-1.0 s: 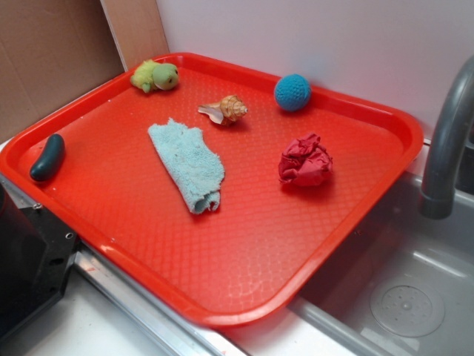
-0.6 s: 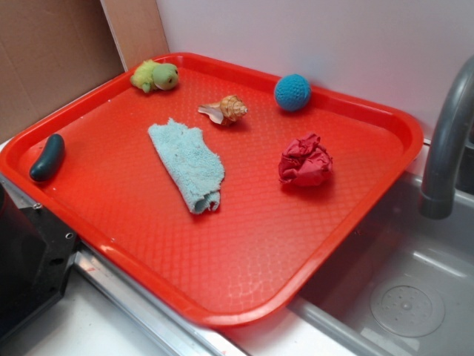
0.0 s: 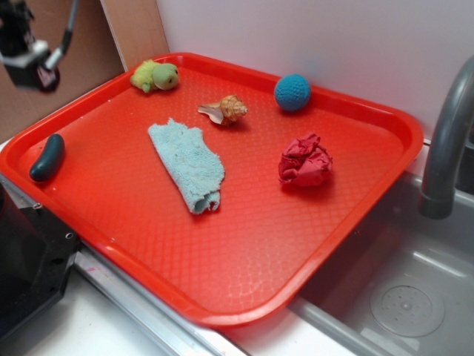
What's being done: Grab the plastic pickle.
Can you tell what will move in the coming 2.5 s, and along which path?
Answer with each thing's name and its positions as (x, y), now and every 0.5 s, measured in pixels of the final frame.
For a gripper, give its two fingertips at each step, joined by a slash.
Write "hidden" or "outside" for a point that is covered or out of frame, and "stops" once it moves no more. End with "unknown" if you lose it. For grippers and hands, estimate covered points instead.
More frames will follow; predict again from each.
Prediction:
dark green plastic pickle: (48, 159) (48, 159) (51, 161) (60, 152) (71, 131) (88, 33)
robot's right gripper: outside/(45, 71) (0, 123)/(48, 125) (44, 139)/(87, 144) (65, 160)/(106, 165) (89, 128)/(113, 132) (121, 2)/(146, 4)

